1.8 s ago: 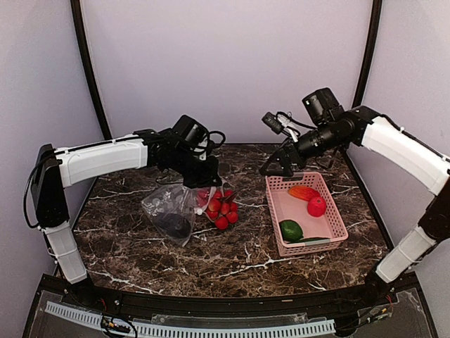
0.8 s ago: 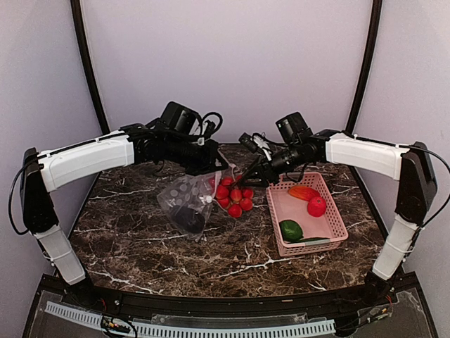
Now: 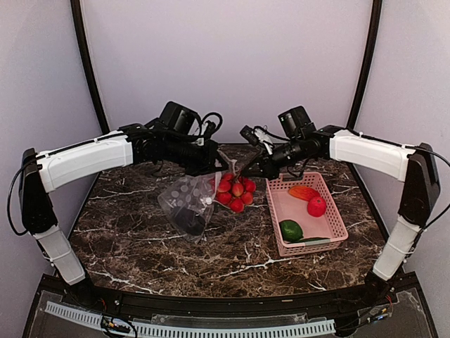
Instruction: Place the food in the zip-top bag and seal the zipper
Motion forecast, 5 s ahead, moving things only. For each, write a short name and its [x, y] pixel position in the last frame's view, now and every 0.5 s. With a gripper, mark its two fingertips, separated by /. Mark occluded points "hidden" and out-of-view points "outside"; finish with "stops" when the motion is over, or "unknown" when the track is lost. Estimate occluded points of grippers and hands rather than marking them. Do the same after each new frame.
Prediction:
clear zip-top bag: [196, 201] [205, 196] [205, 189] [194, 190] [195, 208] [210, 214] [211, 213] [212, 210] [229, 174] [233, 176] [233, 175]
bunch of small red fruits: [234, 192] [239, 191] [233, 186] [232, 181] [214, 190] [230, 198] [229, 201] [227, 202] [236, 190] [239, 193] [239, 193]
dark purple eggplant: [188, 220] [191, 214] [197, 206] [188, 204] [189, 229] [197, 239] [201, 236] [204, 234] [222, 209] stops
robot's left gripper: [227, 168]/[228, 168] [236, 167]/[236, 167] [236, 163]/[236, 162] [236, 170]/[236, 170] [237, 174]/[238, 174] [239, 176]/[239, 176] [237, 174]/[237, 174] [235, 177]/[236, 176] [199, 147]/[204, 147] [208, 163]/[211, 164] [213, 168]/[214, 168]
robot's right gripper: [242, 173]/[243, 172] [249, 166]/[249, 165] [235, 165]/[235, 164] [241, 154]/[241, 153] [225, 164]/[225, 165] [229, 171]/[235, 172] [246, 166]/[253, 162] [250, 185]/[250, 185] [246, 144]/[246, 144] [241, 150]/[241, 150] [240, 150]/[241, 150]

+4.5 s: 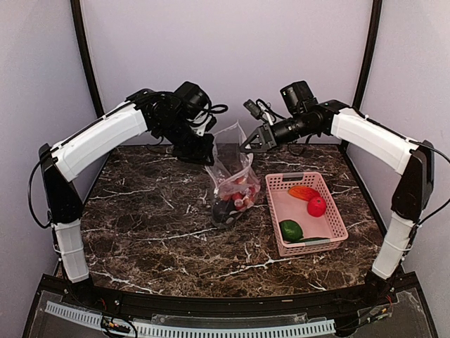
clear zip-top bag: [233, 177] [233, 175] [217, 183] [219, 185] [220, 187] [221, 187] [221, 187] [224, 188] [228, 191] stops
bunch of small red fruits: [239, 193] [239, 193] [220, 200] [221, 202] [223, 202] stops
dark purple eggplant: [224, 209] [224, 209] [204, 217] [204, 216] [204, 216] [205, 216] [205, 216] [207, 217] [210, 219] stops
green avocado: [290, 230] [290, 230] [290, 230] [290, 230] [290, 230] [291, 230] [292, 212] [277, 165] [252, 152] [244, 155] [243, 160]
robot's left gripper: [208, 164]/[213, 164] [213, 167]/[214, 167] [207, 167]/[208, 167] [211, 173]/[212, 173] [213, 176]/[213, 176] [214, 178]/[214, 178] [216, 180]/[217, 180] [226, 170]/[226, 170] [231, 169]/[232, 169] [232, 173]/[233, 173] [233, 173]/[234, 173]
robot's right gripper: [241, 150]/[241, 150] [240, 150]/[241, 150] [272, 138]/[278, 130] [292, 210]/[297, 193] [292, 228]/[296, 209] [287, 238]/[291, 222] [292, 222]/[295, 210] [279, 144]/[279, 130] [252, 154]/[252, 145] [239, 159]/[244, 155] [236, 159]/[245, 151]

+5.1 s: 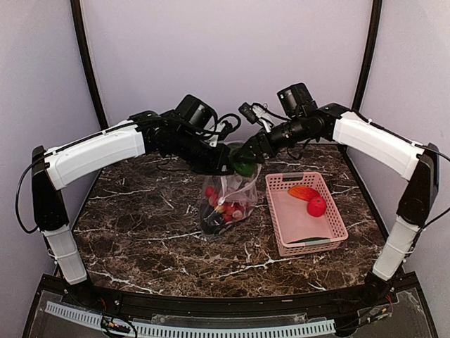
bunch of small red fruits: [225, 205] [228, 209] [230, 213] stops
dark purple eggplant: [211, 219] [214, 223] [216, 227] stops
green avocado: [243, 162] [238, 185] [239, 190] stops
green cucumber: [307, 242] [307, 242] [307, 242] [307, 242] [308, 242] [308, 241] [307, 236] [306, 230] [297, 201] [276, 152] [247, 127]
robot's left gripper: [233, 173]/[233, 173] [228, 161]/[229, 161] [220, 173]/[220, 173] [218, 175]/[219, 175] [217, 184]/[218, 184] [218, 185]/[219, 185] [218, 184]/[218, 184] [219, 185]/[219, 185] [219, 183]/[220, 183] [221, 179]/[221, 179] [221, 174]/[222, 174]
robot's right gripper: [236, 158]/[246, 149] [256, 137]/[267, 122] [297, 179]/[306, 163] [306, 225]/[306, 212] [311, 242]/[310, 232] [311, 244]/[311, 230] [312, 240]/[312, 229] [309, 240]/[309, 229] [309, 214]/[309, 204] [281, 159]/[280, 149] [251, 133]/[248, 125]

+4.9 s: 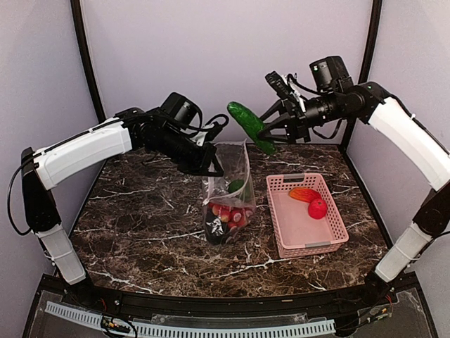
clear zip-top bag: [229, 194] [228, 194] [227, 194] [225, 195] [213, 201] [212, 202] [212, 203] [212, 200] [225, 195] [225, 192] [224, 192]
bunch of small red fruits: [231, 215] [229, 214] [228, 214] [225, 215] [211, 223] [211, 223] [210, 224] [213, 223] [234, 221] [228, 216] [223, 215]
dark purple eggplant: [216, 228] [216, 228] [215, 228] [211, 229] [193, 232] [191, 233] [190, 233] [190, 230] [207, 224] [201, 216] [196, 214]
green avocado: [239, 190] [239, 190] [238, 194] [236, 197] [225, 207] [226, 208] [229, 208] [228, 206] [240, 198] [234, 196] [231, 197]
green cucumber: [252, 128] [232, 123] [236, 173] [235, 178] [226, 185] [227, 190] [226, 193] [222, 193] [223, 200] [216, 202] [214, 203]
robot's left gripper: [221, 174]/[222, 174] [224, 172]/[224, 172] [221, 170]/[222, 170] [221, 170]/[221, 170] [210, 170]/[211, 170] [211, 176]/[212, 176] [209, 175]/[214, 175] [209, 166]/[210, 166] [222, 149]/[223, 150] [224, 158]/[224, 158] [222, 163]/[222, 163]
robot's right gripper: [258, 136]/[256, 127] [237, 130]/[234, 124] [232, 142]/[230, 135] [232, 138]/[230, 131] [272, 123]/[269, 107] [244, 198]/[237, 177] [229, 206]/[227, 201] [225, 187]/[225, 187] [218, 168]/[217, 166] [230, 189]/[226, 173] [296, 151]/[300, 120]

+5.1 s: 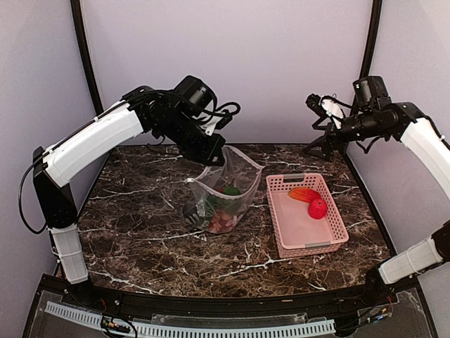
round red fruit: [317, 208] [317, 208] [317, 208] [319, 210] [321, 206] [311, 185] [284, 154] [251, 168] [231, 198] [224, 218] [224, 218]
robot's left gripper: [223, 164]/[223, 164] [227, 165]/[227, 165] [230, 169]/[230, 169] [230, 169]/[231, 169] [227, 170]/[228, 170] [229, 171]/[229, 172] [228, 172]/[229, 172] [226, 170]/[227, 170] [223, 169]/[224, 169] stops
robot's right gripper: [304, 151]/[313, 127] [312, 189]/[320, 173] [320, 207]/[326, 191] [317, 213]/[322, 199] [318, 213]/[321, 204] [307, 182]/[309, 171] [285, 151]/[282, 141] [250, 165]/[245, 153] [234, 182]/[233, 162] [259, 173]/[259, 151] [297, 182]/[302, 168]

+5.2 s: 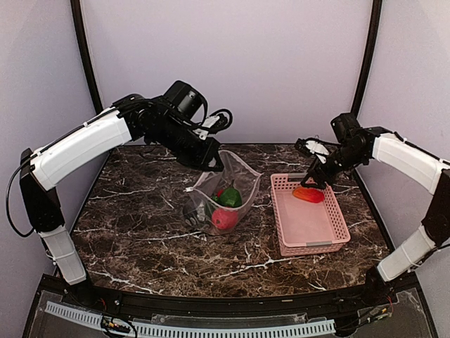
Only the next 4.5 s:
orange-red mango: [308, 194] [307, 194] [307, 194] [306, 178] [296, 151] [269, 152] [240, 166] [236, 185] [234, 207] [226, 217]
robot's right gripper: [303, 185]/[309, 172] [310, 197]/[317, 186] [308, 201]/[314, 193] [310, 187]/[315, 180] [306, 151]/[309, 142] [275, 161]/[270, 150] [247, 183]/[242, 170] [238, 180]/[234, 162] [243, 201]/[236, 177] [231, 222]/[227, 206]

